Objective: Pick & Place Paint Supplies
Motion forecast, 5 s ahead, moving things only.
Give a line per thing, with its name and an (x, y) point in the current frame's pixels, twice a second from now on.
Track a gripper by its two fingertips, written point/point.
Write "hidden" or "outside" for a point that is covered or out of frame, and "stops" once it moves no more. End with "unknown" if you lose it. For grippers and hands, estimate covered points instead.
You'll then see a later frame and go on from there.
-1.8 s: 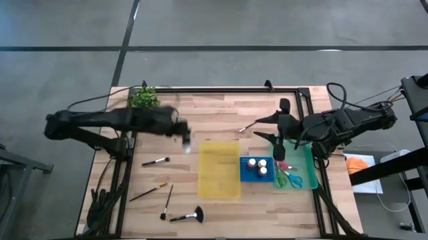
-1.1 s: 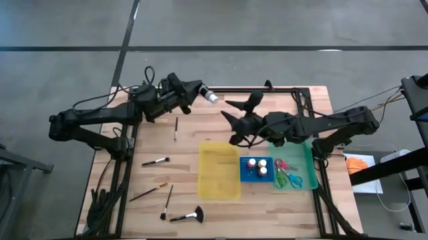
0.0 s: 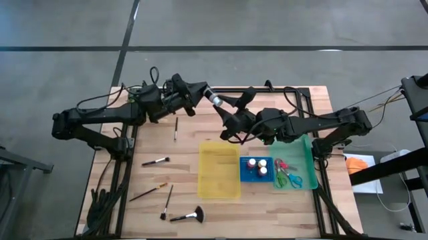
white-capped paint bottle: (212, 97) (211, 97) (216, 97) hidden (255, 174) (254, 175) hidden hidden hidden hidden hidden
robot's left gripper: (208, 88)/(207, 83) (208, 90)/(207, 85) (198, 82)/(202, 79) (180, 80)/(189, 82) (180, 85)/(189, 88) stops
robot's right gripper: (215, 104)/(219, 96) (215, 104)/(217, 99) (220, 103)/(222, 98) (250, 145)/(250, 139) (257, 174)/(256, 169) (256, 177)/(255, 172) (255, 177)/(254, 172) (253, 175)/(253, 170) (254, 176)/(253, 171) (254, 176)/(253, 170) (253, 177)/(252, 167)

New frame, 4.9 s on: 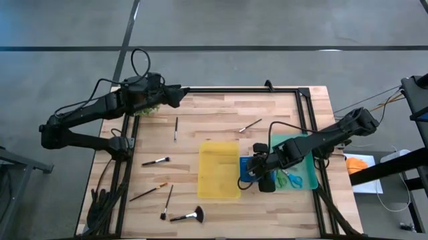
robot's left gripper: (181, 86)/(190, 89) (183, 88)/(191, 92) (183, 89)/(192, 94) (182, 87)/(192, 93) (182, 88)/(192, 93) (182, 88)/(192, 92) (182, 89)/(192, 92) (182, 89)/(192, 93) (182, 89)/(192, 93) (183, 91)/(192, 95) (181, 101)/(191, 108)
robot's right gripper: (252, 177)/(251, 168) (257, 157)/(257, 147) (248, 134)/(247, 125) (242, 138)/(239, 131) (242, 136)/(239, 129) (241, 136)/(238, 129) (240, 134)/(240, 133) (236, 123)/(236, 123) (231, 134)/(231, 134) (223, 159)/(223, 159) (223, 168)/(223, 168)

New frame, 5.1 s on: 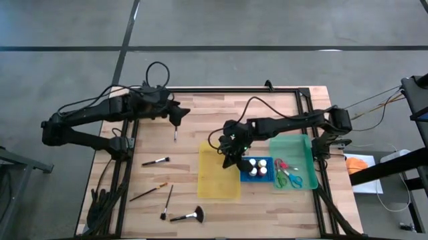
thin black paintbrush: (176, 129) hidden (176, 129) (176, 129) (176, 129) (176, 129) (177, 129) (192, 133) (205, 151) (219, 164) (215, 165)
robot's left gripper: (180, 103)/(190, 110) (172, 119)/(183, 126) (171, 141)/(180, 141) (172, 141)/(181, 140) (173, 140)/(182, 140) (174, 141)/(177, 141) (176, 142)/(176, 142) (188, 145)/(188, 145) (199, 168)/(199, 168) (215, 175)/(216, 175) (218, 170)/(221, 172)
robot's right gripper: (223, 168)/(223, 168) (224, 169)/(221, 164) (225, 167)/(221, 160) (226, 165)/(222, 159) (226, 165)/(222, 159) (227, 165)/(224, 159) (228, 166)/(224, 159) (229, 166)/(226, 160) (238, 163)/(235, 156) (249, 159)/(245, 151) (254, 157)/(251, 149)

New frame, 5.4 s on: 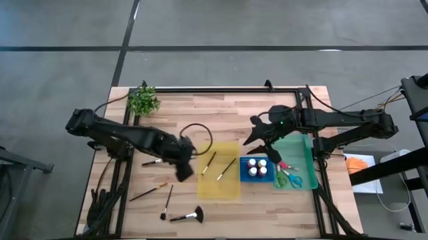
short thick black brush: (156, 161) (156, 161) (155, 161) (154, 161) (160, 165) (172, 168) (193, 168) (214, 169) (223, 170) stops
robot's left gripper: (188, 160)/(191, 165) (162, 158)/(164, 163) (160, 159)/(161, 165) (162, 157)/(163, 162) (160, 160)/(161, 162) (186, 162)/(186, 163) (214, 155)/(215, 155) (222, 160)/(225, 162) (210, 172)/(211, 176) (175, 187)/(176, 192) (159, 181)/(161, 185)

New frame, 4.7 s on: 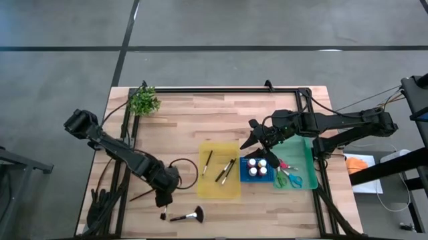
long orange-tipped paintbrush: (148, 192) (148, 192) (148, 192) (156, 196) (181, 181) (207, 165) (217, 164) (219, 169) stops
robot's left gripper: (166, 187)/(167, 192) (160, 183)/(161, 188) (159, 183)/(160, 188) (162, 186)/(162, 187) (189, 176)/(189, 176) (215, 144)/(215, 145) (225, 157)/(225, 157) (225, 154)/(227, 157) (216, 165)/(217, 169) (193, 201)/(194, 206) (190, 209)/(191, 215)
robot's right gripper: (244, 158)/(241, 150) (244, 158)/(241, 150) (244, 158)/(241, 150) (244, 158)/(241, 150) (244, 158)/(241, 150) (245, 158)/(242, 150) (246, 159)/(243, 151) (247, 158)/(244, 150) (261, 143)/(259, 135) (269, 141)/(267, 132) (270, 140)/(267, 132)

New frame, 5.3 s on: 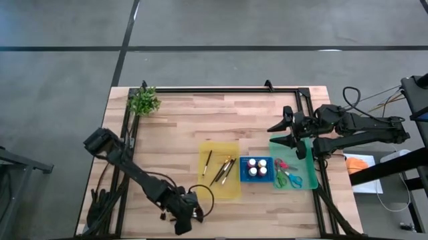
black fan brush: (189, 215) (189, 214) (188, 212) (188, 211) (188, 210) (185, 208) (183, 207) (182, 206) stops
robot's left gripper: (188, 212)/(190, 221) (187, 213)/(188, 218) (188, 216)/(188, 216) (187, 211)/(188, 214) (184, 208)/(187, 213) (182, 208)/(183, 210) (184, 209)/(184, 209) (189, 202)/(189, 203) (189, 196)/(190, 202) (188, 197)/(189, 202) (189, 193)/(190, 197)

